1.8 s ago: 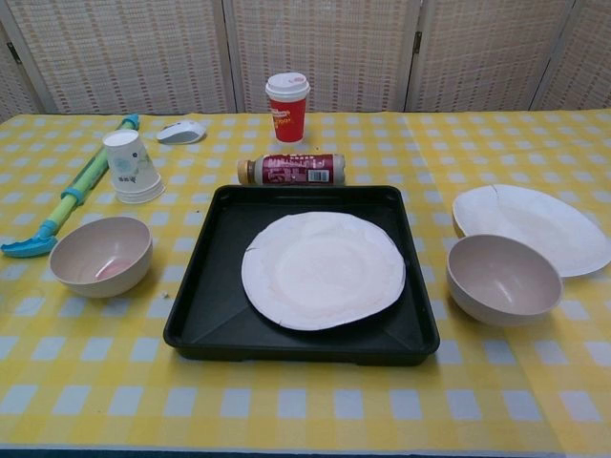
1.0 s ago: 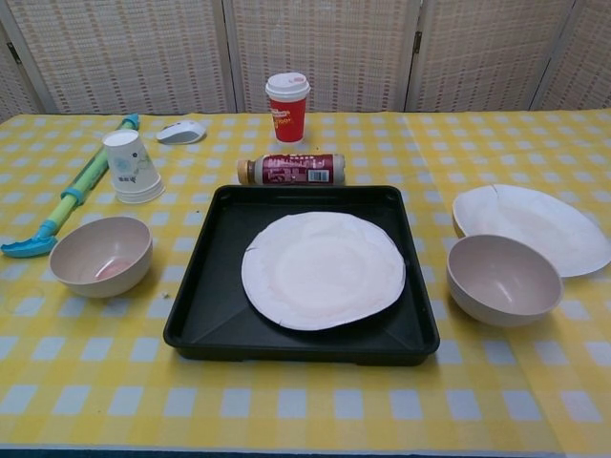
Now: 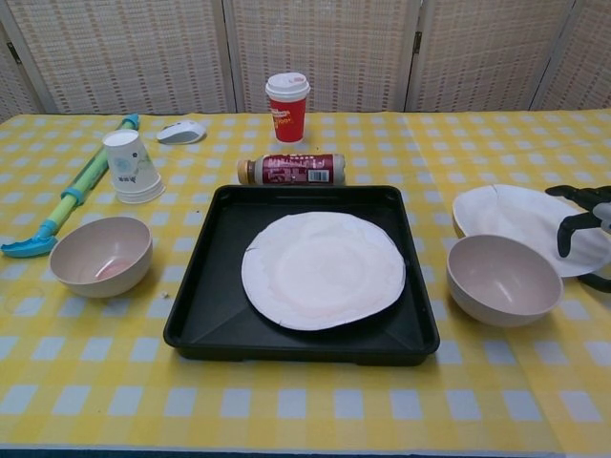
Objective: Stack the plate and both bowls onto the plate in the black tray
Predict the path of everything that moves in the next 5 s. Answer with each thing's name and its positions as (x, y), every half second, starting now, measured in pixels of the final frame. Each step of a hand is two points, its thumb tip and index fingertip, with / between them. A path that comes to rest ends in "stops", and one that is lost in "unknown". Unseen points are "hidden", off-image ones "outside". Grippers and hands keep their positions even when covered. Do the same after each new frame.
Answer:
white paper plate: (533, 230) (533, 225) (536, 218) (493, 169) (403, 171) (316, 211) (305, 236) (311, 253) (313, 259) stops
right robot hand: (579, 277)/(563, 255) (562, 277)/(549, 260) (561, 241)/(562, 234) (531, 181)/(533, 169) (446, 177)/(445, 163) (352, 218)/(348, 207) (349, 248)/(315, 195) (392, 265)/(336, 177) (482, 284)/(439, 216) (571, 306)/(550, 272) (553, 315)/(535, 292)

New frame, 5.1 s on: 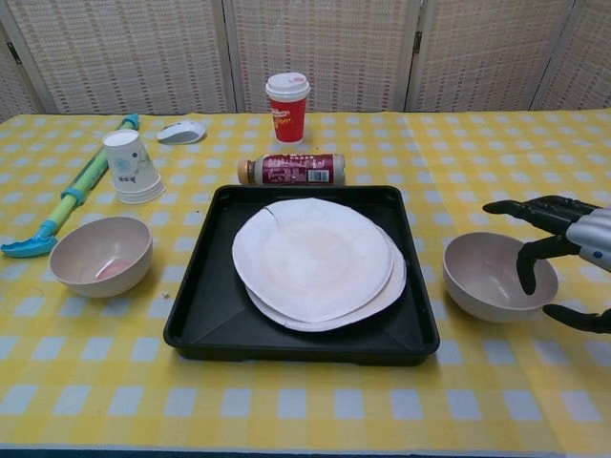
beige bowl: (499, 277) (492, 274) (477, 236) (379, 210) (321, 229) (318, 233) stops
right robot hand: (545, 308)/(529, 292) (535, 303)/(528, 296) (525, 261)/(518, 252) (426, 235)/(419, 227) (358, 247)/(351, 239) (379, 248)/(340, 188) (462, 226)/(411, 131) outside outside outside outside
left robot hand: outside outside outside outside outside outside outside (4, 283)/(17, 226) (21, 291)/(52, 245) (42, 300)/(65, 267) (63, 304)/(72, 281)

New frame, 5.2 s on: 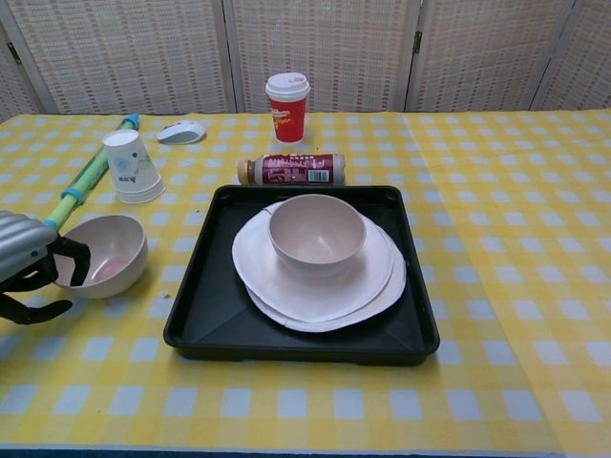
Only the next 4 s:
beige bowl with pink stain: (98, 257) (109, 254) (125, 253) (152, 241) (182, 209) (285, 202) (318, 216) (318, 226) (315, 228)
left robot hand: (71, 304)/(75, 284) (86, 287)/(89, 273) (99, 286)/(101, 276) (115, 277)/(116, 270) (144, 249)/(145, 241) (244, 236)/(248, 229) (281, 246)/(285, 237) (289, 245)/(314, 221) (160, 239)/(207, 156)

